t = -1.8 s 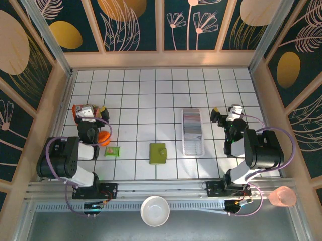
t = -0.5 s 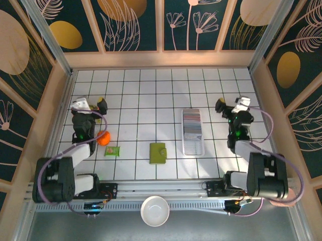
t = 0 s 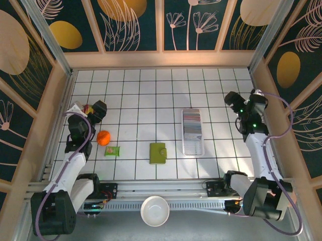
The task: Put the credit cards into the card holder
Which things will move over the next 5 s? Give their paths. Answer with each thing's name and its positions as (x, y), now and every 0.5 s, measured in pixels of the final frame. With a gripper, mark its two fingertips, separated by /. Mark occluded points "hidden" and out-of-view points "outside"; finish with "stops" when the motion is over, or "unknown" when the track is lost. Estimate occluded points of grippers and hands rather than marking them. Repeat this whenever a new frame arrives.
green card holder: (158, 153) (158, 153) (158, 153) (158, 153) (158, 153) (159, 153) (159, 153) (162, 151) (158, 138) (150, 120) (150, 118)
robot's left gripper: (91, 112)/(101, 102) (127, 129)/(135, 124) (138, 147)/(145, 144) (142, 152)/(149, 150) (145, 156)/(151, 154) (150, 157)/(155, 156) (150, 158)/(155, 156) (154, 156)/(157, 155) (158, 145)/(159, 145) (142, 122)/(142, 122) (146, 122)/(147, 122)
robot's right gripper: (230, 95)/(241, 105) (172, 121)/(177, 122) (162, 146)/(162, 146) (164, 148)/(164, 148) (165, 148)/(165, 148) (165, 148)/(165, 148) (166, 149)/(166, 149) (167, 149)/(167, 149) (166, 140)/(168, 140) (165, 114)/(177, 113) (157, 118)/(165, 118)

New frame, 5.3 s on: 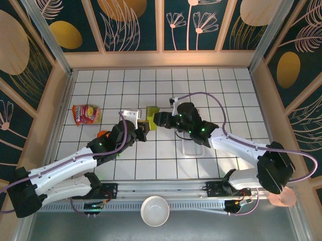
robot's right gripper: (154, 117)/(161, 117) (154, 117)/(160, 117) (156, 118)/(157, 118) (157, 118)/(157, 118) (162, 119)/(162, 119) (155, 118)/(160, 118) (151, 122)/(158, 121) (153, 119)/(158, 119) (152, 120)/(156, 120) (154, 120)/(155, 120) (163, 123)/(163, 123)

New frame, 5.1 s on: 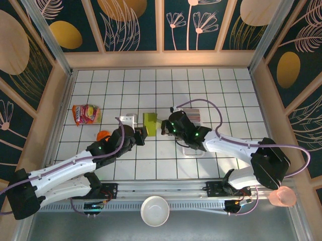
green card holder: (150, 125) (152, 134) (153, 140) (153, 140) (151, 140) stops
robot's left gripper: (145, 128)/(145, 128) (147, 140)/(147, 140) (136, 144)/(147, 142) (139, 136)/(154, 134) (137, 137)/(150, 134) (133, 137)/(144, 135) (131, 140)/(141, 138) (127, 136)/(139, 134) (149, 126)/(154, 125) (147, 141)/(155, 140) (146, 142)/(156, 141)
robot's right gripper: (164, 124)/(164, 124) (163, 135)/(163, 135) (161, 137)/(162, 137) (161, 137)/(161, 137) (161, 137)/(161, 137) (162, 137)/(162, 137) stops

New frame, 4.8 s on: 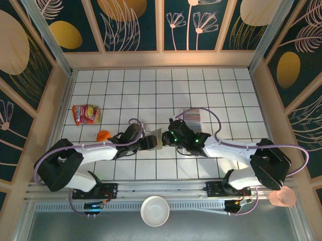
robot's left gripper: (146, 142)/(156, 141) (145, 142)/(154, 141) (142, 141)/(151, 140) (140, 140)/(146, 139) (138, 143)/(143, 142) (137, 143)/(143, 142) (136, 144)/(142, 142) (134, 142)/(140, 141) (129, 137)/(133, 136) (135, 139)/(135, 139) (136, 140)/(136, 140)
robot's right gripper: (163, 137)/(163, 137) (164, 136)/(164, 136) (166, 136)/(166, 136) (168, 138)/(168, 138) (160, 130)/(167, 130) (154, 125)/(154, 125) (151, 134)/(151, 134) (147, 135)/(147, 135) (142, 134)/(142, 134) stops

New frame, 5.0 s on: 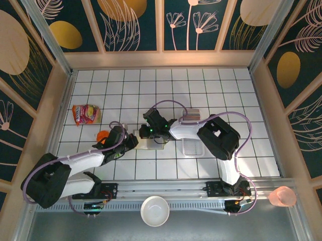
robot's right gripper: (141, 134)/(141, 134) (147, 122)/(147, 122) (177, 93)/(181, 90) (186, 134)/(187, 116) (192, 140)/(190, 124) (192, 137)/(190, 128) (193, 134)/(191, 128) (193, 133)/(193, 130) (193, 133)/(193, 131) stops

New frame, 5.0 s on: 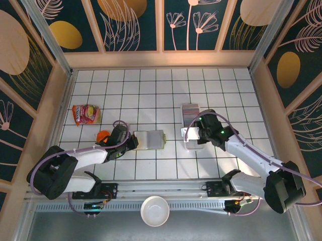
grey credit card: hidden (187, 126) (155, 127) (154, 136) (153, 138) (151, 138) (151, 138) (150, 140) (148, 140) stops
robot's right gripper: (194, 130)/(194, 130) (178, 110)/(178, 110) (156, 126)/(156, 126) (154, 134)/(154, 134) (153, 136)/(153, 136) (151, 136)/(152, 136) (150, 137)/(150, 137) (150, 139)/(150, 139) stops

